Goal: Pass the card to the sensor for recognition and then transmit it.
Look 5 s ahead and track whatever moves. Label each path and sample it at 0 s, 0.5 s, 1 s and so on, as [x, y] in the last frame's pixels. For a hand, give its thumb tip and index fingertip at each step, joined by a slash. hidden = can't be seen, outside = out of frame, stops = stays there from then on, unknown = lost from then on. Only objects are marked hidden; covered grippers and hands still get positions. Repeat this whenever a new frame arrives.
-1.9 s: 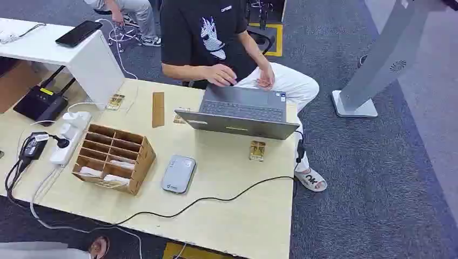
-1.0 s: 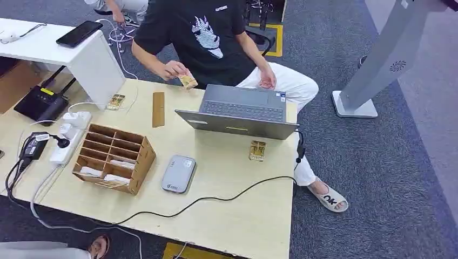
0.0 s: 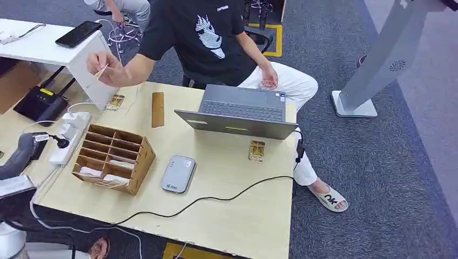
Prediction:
gold printed card: [101, 72] [72, 72] [114, 65] [125, 64] [121, 66] [128, 82] [153, 131] [158, 148] [158, 163] [150, 163] [143, 146]
gray five-fingered robot hand: [32, 137]/[0, 118] [64, 93]/[17, 75] [97, 73]/[70, 20] [115, 69]/[105, 41] [117, 70]/[114, 62] [125, 85]/[124, 77] [152, 135]/[156, 127] [156, 152]/[161, 144] [157, 166]/[162, 159] [151, 166]/[155, 159] [145, 149]/[148, 143]
human hand on the left: [102, 73]/[104, 66] [78, 69]/[80, 63] [117, 62]/[119, 58] [138, 63]/[138, 57] [181, 67]/[187, 65] [246, 83]/[252, 92] stops

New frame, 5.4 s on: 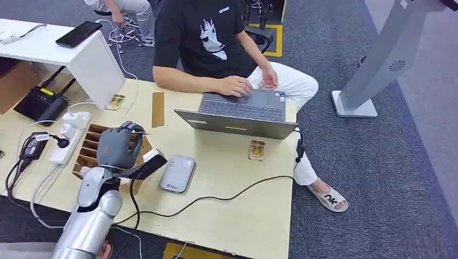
gold printed card: [138, 133] [151, 140] [164, 147] [172, 153] [173, 156] [174, 160] [144, 130] [107, 93] [88, 60] [119, 62] [182, 107]
gold printed card: hidden hidden hidden [113, 179] [118, 168] [124, 157] stops
wooden slotted organizer: [114, 159] [114, 159] [114, 159] [116, 155] [121, 145] [126, 136] stops
gray five-fingered robot hand: [140, 136]/[142, 130] [152, 143]/[154, 137] [164, 150]/[166, 144] [172, 155]/[175, 149] [174, 159]/[176, 153] [176, 162]/[178, 156] [145, 133]/[148, 127] [107, 96]/[110, 90] [83, 69]/[82, 55] [86, 64]/[70, 30] [100, 72]/[61, 13]
human hand on the left: [246, 85]/[251, 93] [202, 96]/[201, 102] [158, 108]/[150, 111] [132, 111]/[121, 114] [136, 103]/[126, 108] [140, 95]/[131, 102] [125, 85]/[118, 92] [105, 75]/[100, 81] [95, 60]/[87, 65] [121, 62]/[109, 68] [177, 104]/[172, 109]

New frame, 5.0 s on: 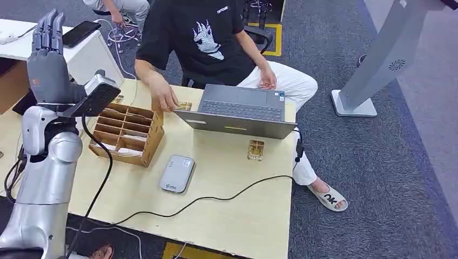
gray card reader: [178, 174] [175, 181] [171, 189] stops
gray five-fingered robot hand: [100, 72]/[61, 13] [107, 92]/[76, 36] [113, 112]/[91, 59] [113, 135]/[101, 86] [108, 161]/[108, 116] [105, 176]/[112, 134] [108, 175]/[113, 133] [114, 175]/[118, 135] [117, 178]/[122, 138] [118, 167]/[122, 157] [117, 164]/[121, 156]
human hand on the left: [177, 104]/[172, 109] [167, 106]/[163, 114] [156, 107]/[155, 118] [148, 108]/[144, 118] [140, 109]/[132, 114] [135, 109]/[125, 112] stops

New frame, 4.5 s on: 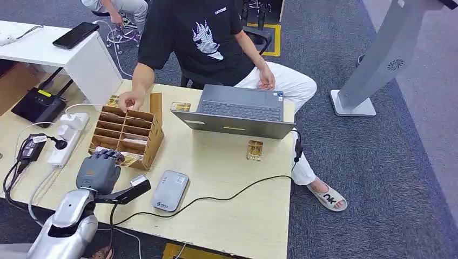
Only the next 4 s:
gold printed card: [125, 159] [124, 161] [124, 161] [108, 134] [96, 113] [88, 91] [87, 78] hidden hidden
gray five-fingered robot hand: [118, 167]/[122, 157] [117, 164]/[121, 156] [117, 164]/[122, 156] [99, 135]/[102, 129] [84, 112]/[88, 106] [81, 93]/[84, 83] [93, 90]/[84, 61] [95, 99]/[69, 50] [92, 102]/[61, 54]
human hand on the left: [135, 109]/[125, 112] [135, 110]/[125, 112] [135, 111]/[125, 113] [136, 111]/[125, 114] [102, 96]/[98, 110] [85, 82]/[83, 97] [96, 84]/[90, 89] [110, 118]/[102, 122] [120, 157]/[114, 163]

